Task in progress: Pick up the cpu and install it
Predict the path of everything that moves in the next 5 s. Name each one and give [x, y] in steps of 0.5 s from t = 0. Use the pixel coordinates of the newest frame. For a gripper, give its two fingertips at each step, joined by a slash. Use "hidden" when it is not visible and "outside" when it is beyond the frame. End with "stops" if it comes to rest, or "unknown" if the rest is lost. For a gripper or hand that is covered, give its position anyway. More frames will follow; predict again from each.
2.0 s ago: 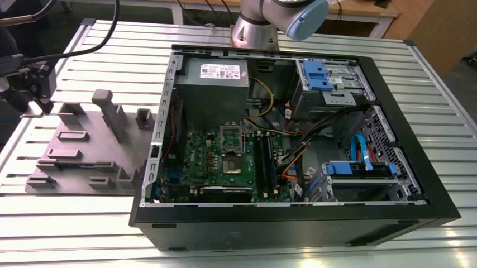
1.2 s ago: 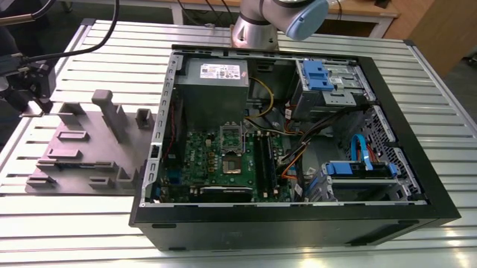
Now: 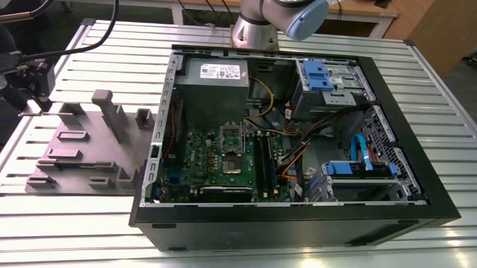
square CPU chip: [30, 113] [29, 113] [28, 112] [28, 111] [27, 111] [27, 110] [26, 110] [25, 109] [24, 108] stops
gripper: [49, 115]/[27, 114] [49, 114]/[26, 114] [48, 114]/[26, 113] [47, 112]/[24, 112] [46, 112]/[24, 111] [46, 111]/[24, 111] [46, 111]/[23, 111] [45, 110]/[22, 109] [44, 109]/[22, 109] stops

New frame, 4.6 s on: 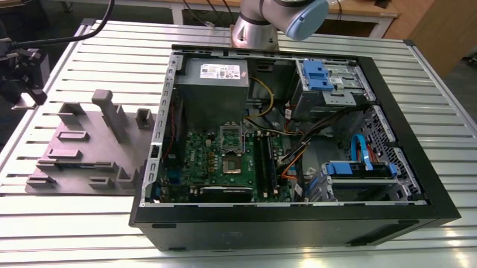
square CPU chip: [23, 107] [22, 106] [21, 105] [20, 104] [20, 103] [19, 103] [18, 101] stops
gripper: [43, 108]/[20, 108] [42, 107]/[19, 106] [42, 106]/[18, 106] [41, 106]/[18, 105] [40, 105]/[17, 104] [39, 104]/[16, 103] [38, 103]/[15, 102] stops

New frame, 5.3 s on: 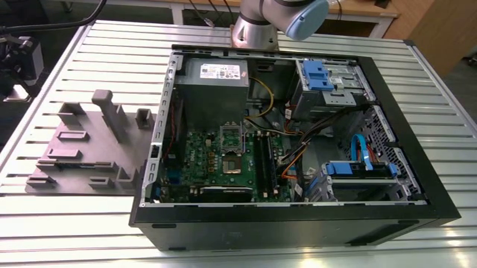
square CPU chip: [16, 99] [15, 98] [14, 98] [13, 97] [11, 94] [9, 91] [7, 88] [4, 84] [1, 82] hidden hidden
gripper: [36, 100]/[13, 100] [36, 100]/[12, 99] [35, 99]/[11, 99] [35, 98]/[10, 98] [32, 95]/[8, 95] [29, 92]/[4, 91] [26, 89]/[1, 88] [24, 86]/outside [21, 83]/outside [18, 80]/outside [15, 76]/outside

